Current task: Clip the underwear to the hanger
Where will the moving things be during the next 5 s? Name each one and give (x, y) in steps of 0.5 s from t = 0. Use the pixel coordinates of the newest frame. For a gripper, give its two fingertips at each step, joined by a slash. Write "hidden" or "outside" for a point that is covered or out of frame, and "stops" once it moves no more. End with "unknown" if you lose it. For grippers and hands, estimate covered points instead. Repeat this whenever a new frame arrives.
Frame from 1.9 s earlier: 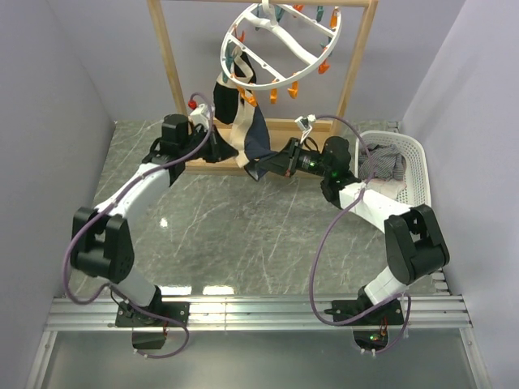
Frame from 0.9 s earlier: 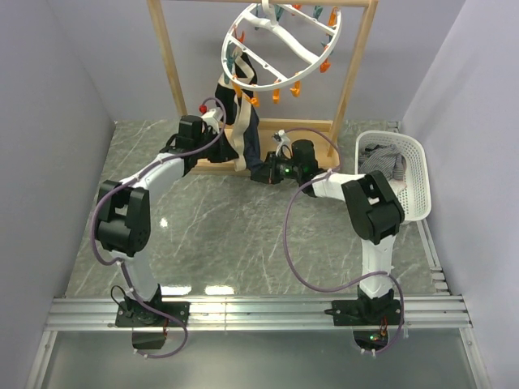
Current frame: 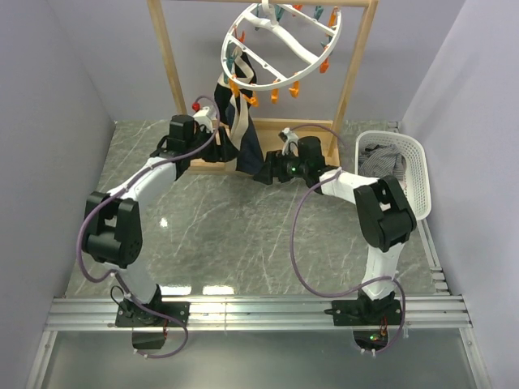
robot's left gripper: (226, 153)/(240, 154) (208, 149)/(225, 151) (189, 120)/(213, 134) (244, 131)/(261, 150) (261, 111)/(278, 127) (268, 97)/(286, 109) (276, 100)/(281, 104) (278, 104)/(282, 107) stops
robot's right gripper: (255, 177)/(269, 173) (266, 176)/(282, 171) (289, 151)/(311, 138) (289, 132)/(310, 117) (285, 121)/(301, 113) (284, 114)/(300, 105) (280, 113)/(293, 103) (278, 111)/(287, 101) (273, 102)/(281, 92) stops

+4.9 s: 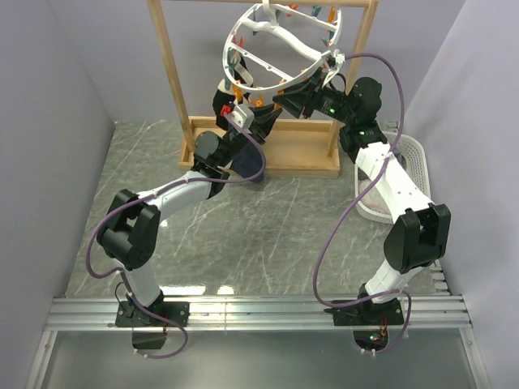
robot's left gripper: (279, 106)/(282, 109) (276, 113)/(286, 125) (278, 98)/(286, 105) (282, 101)/(282, 101) (282, 100)/(282, 100) (281, 100)/(281, 100) (275, 106)/(287, 118) (261, 99)/(269, 105) (264, 93)/(273, 101) stops

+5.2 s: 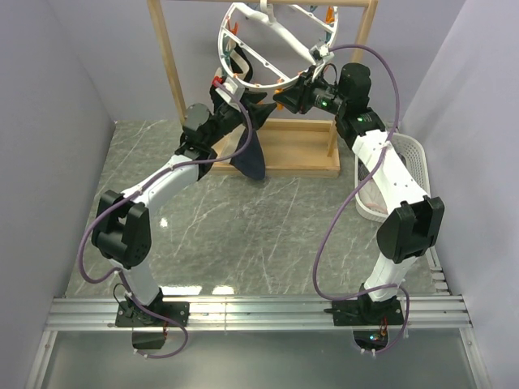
robot's left gripper: (267, 94)/(276, 103) (279, 100)/(280, 102) (278, 100)/(279, 102) (277, 99)/(279, 101) (273, 100)/(280, 107) (258, 97)/(266, 105) (233, 98)/(243, 105) (200, 157)/(217, 161) (208, 174)/(223, 173) (205, 153)/(219, 161) (204, 128)/(212, 144)

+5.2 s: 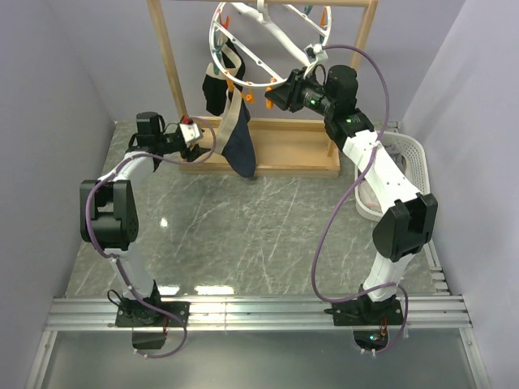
robot's left gripper: (204, 132)/(211, 150) (197, 134)/(203, 152) (207, 120)/(212, 132) (218, 137)/(221, 150) (227, 138)/(231, 155) (208, 131)/(213, 152) (199, 121)/(206, 141) (205, 117)/(214, 139) (213, 119)/(223, 141) (222, 127)/(227, 148) (232, 135)/(232, 153)

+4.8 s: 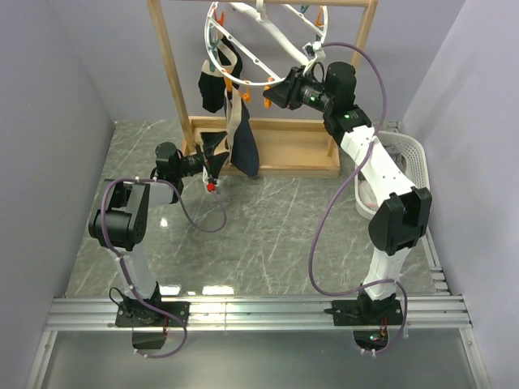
robot's left gripper: (227, 134)/(230, 153) (236, 132)/(234, 147) (236, 141)/(233, 152) (236, 141)/(236, 142) (239, 140)/(239, 140) (251, 124)/(251, 124) (250, 113)/(250, 113) (249, 116)/(249, 116) (251, 107)/(251, 107) stops

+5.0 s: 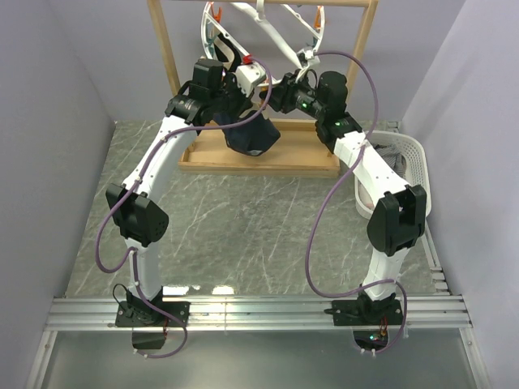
navy underwear with beige waistband: (249, 128) (250, 126) (248, 123) (247, 122) (244, 121) (243, 122) (249, 125) (260, 132) (257, 139) (257, 145) (270, 118)
white round clip hanger: (263, 40) (263, 40) (263, 41) (263, 41) (265, 41) (265, 41) (269, 44) (275, 48) (278, 55) (271, 53) (280, 49)
black underwear with beige waistband: (217, 72) (217, 73) (217, 73) (217, 73) (218, 73) (219, 75) (223, 80) (230, 88) (226, 96) (218, 110) (233, 91)
robot's left gripper: (252, 105)/(252, 105) (253, 103)/(253, 103) (250, 97)/(250, 97) (250, 96)/(250, 96) (249, 94)/(249, 94) (248, 95)/(248, 95) (250, 106)/(250, 106) (242, 103)/(256, 119) (212, 117)/(229, 129) (201, 128)/(219, 134) (200, 126)/(218, 133)
robot's right gripper: (260, 94)/(264, 92) (259, 95)/(264, 92) (259, 95)/(264, 93) (258, 96)/(264, 93) (257, 100)/(265, 95) (255, 101)/(271, 94) (260, 113)/(275, 103) (267, 121)/(283, 107) (274, 143)/(288, 124) (277, 129)/(294, 108) (287, 134)/(300, 106)

